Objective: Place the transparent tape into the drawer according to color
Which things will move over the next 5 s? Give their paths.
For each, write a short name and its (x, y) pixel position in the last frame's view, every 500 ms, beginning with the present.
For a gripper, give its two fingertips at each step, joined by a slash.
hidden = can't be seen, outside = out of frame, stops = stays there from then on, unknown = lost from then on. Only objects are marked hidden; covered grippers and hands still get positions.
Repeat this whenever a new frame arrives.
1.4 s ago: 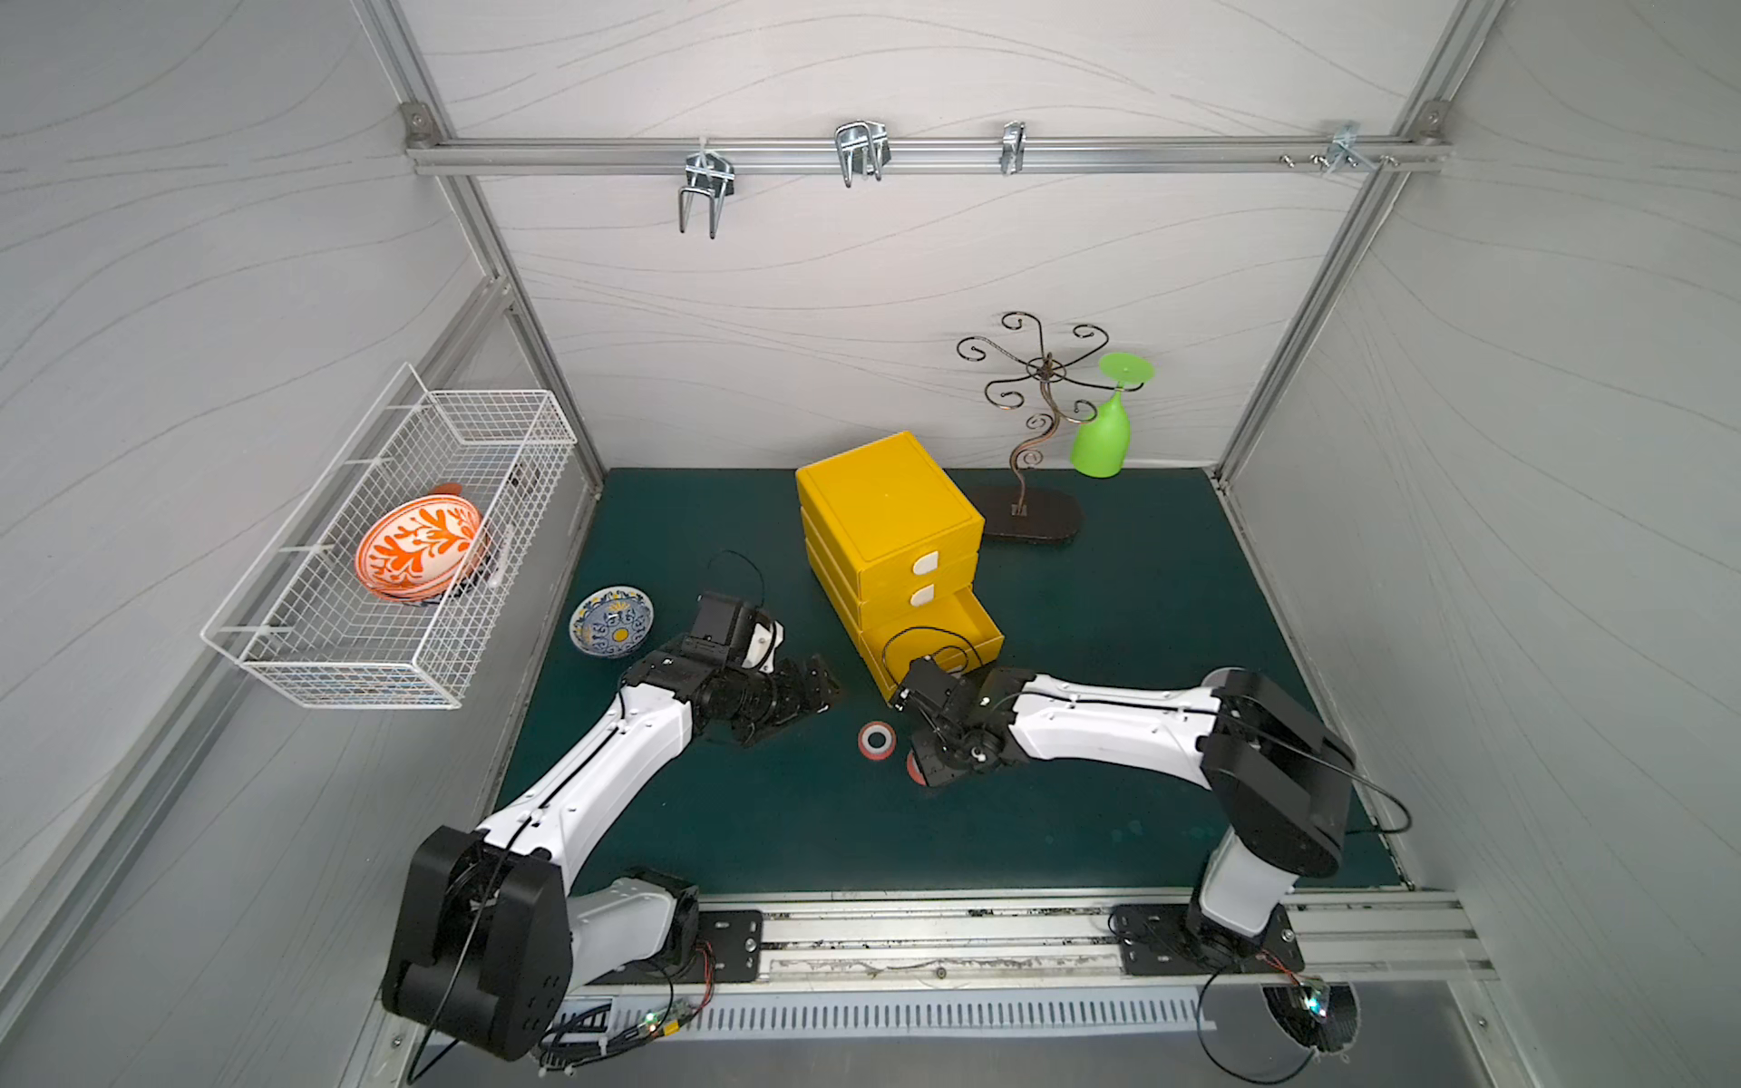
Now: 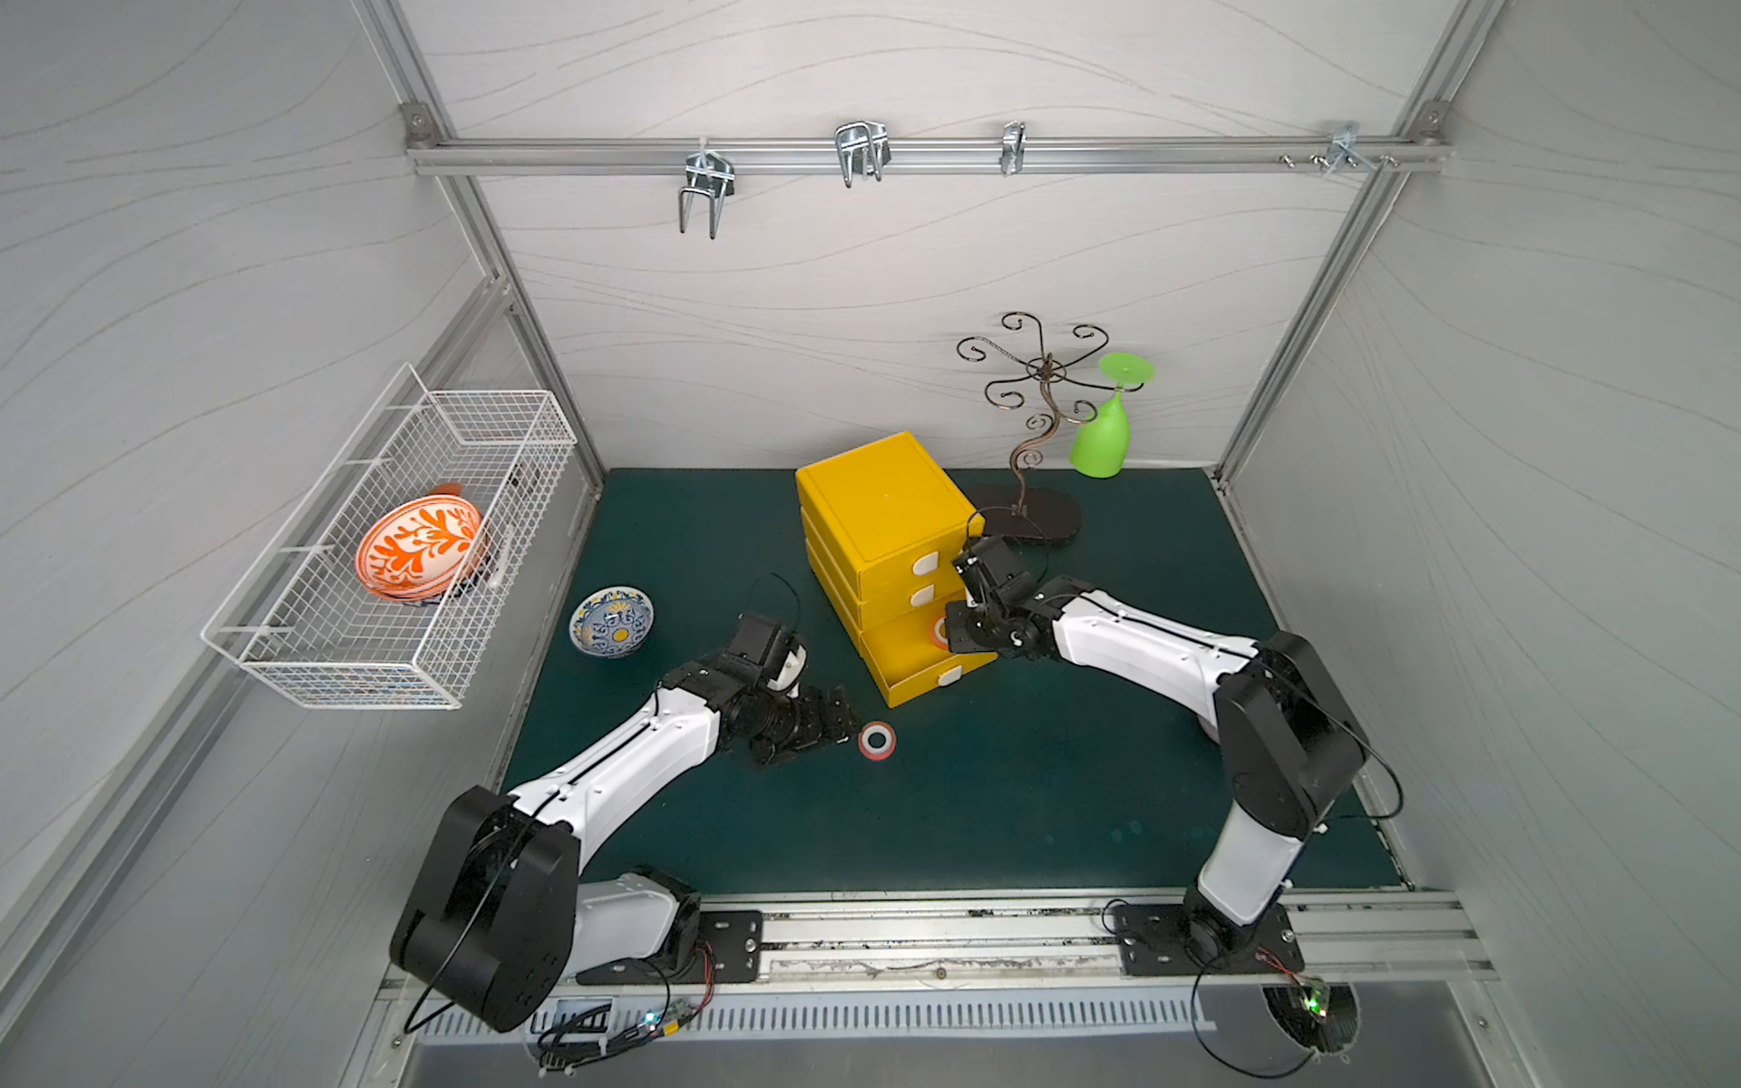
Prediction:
left gripper: (852, 734)/(843, 699) (858, 743)/(859, 710) (864, 751)/(875, 720) (867, 755)/(885, 727) (864, 750)/(886, 730) (857, 746)/(882, 734) (849, 744)/(876, 738) (857, 732)/(880, 722) (876, 699)/(891, 676) (891, 684)/(906, 662) (895, 681)/(916, 664)
right gripper: (949, 647)/(947, 615) (960, 663)/(958, 627) (970, 679)/(970, 640) (978, 689)/(978, 648) (982, 692)/(982, 649) (987, 695)/(986, 650) (994, 700)/(993, 653) (1003, 706)/(1002, 659) stops

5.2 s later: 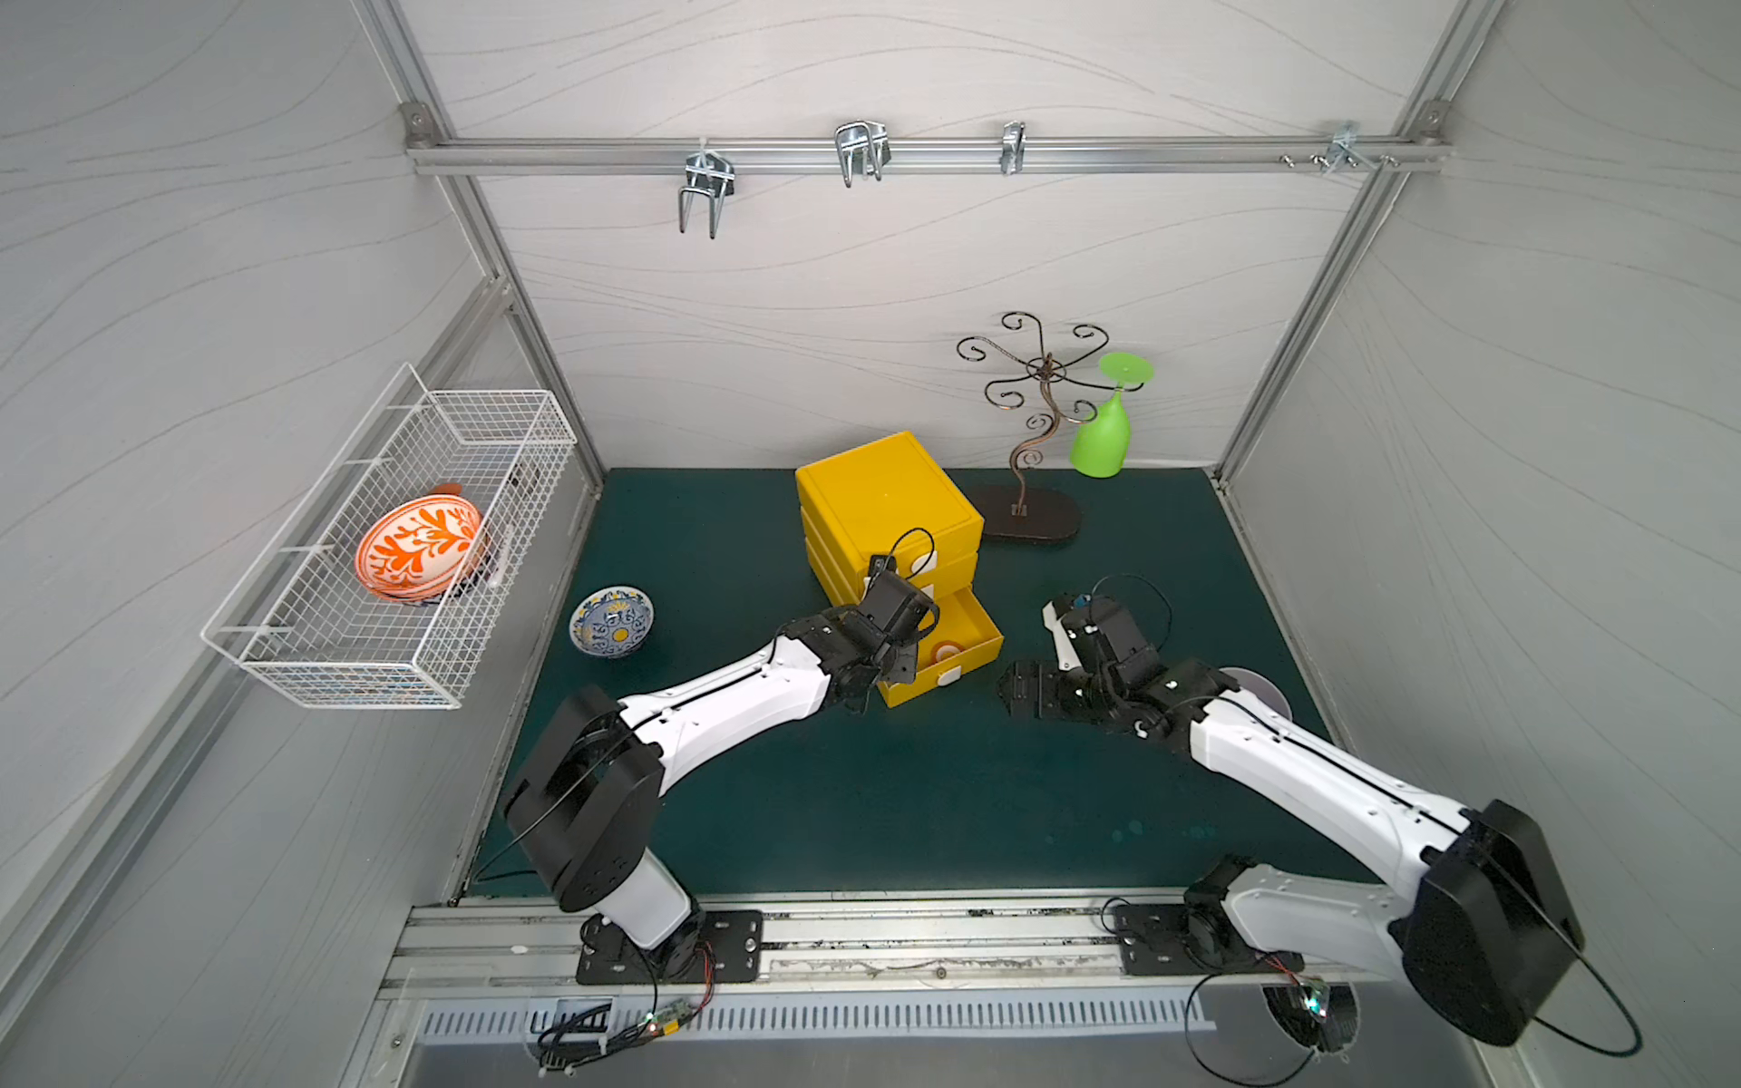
red tape roll: hidden hidden hidden (898, 675) (897, 672) (890, 662) (876, 643) hidden hidden hidden hidden
yellow plastic drawer: (922, 636) (922, 636) (922, 636) (922, 636) (921, 635) (915, 626) (903, 608) (896, 597) stops
left gripper: (895, 680)/(917, 664) (886, 635)/(897, 612) (878, 591)/(878, 561) (869, 554)/(861, 519) (865, 551)/(856, 516) (865, 549)/(854, 513) (865, 547)/(854, 512) (865, 547)/(854, 511) (874, 551)/(863, 511) (835, 611)/(826, 569) (802, 651)/(801, 607)
right gripper: (1004, 710)/(1001, 669) (989, 718)/(984, 679) (975, 725)/(966, 689) (962, 732)/(951, 698) (958, 725)/(947, 694) (947, 707)/(936, 675) (926, 684)/(915, 657) (916, 673)/(905, 644) (916, 676)/(905, 646) (974, 673)/(965, 635) (1085, 634)/(1082, 591)

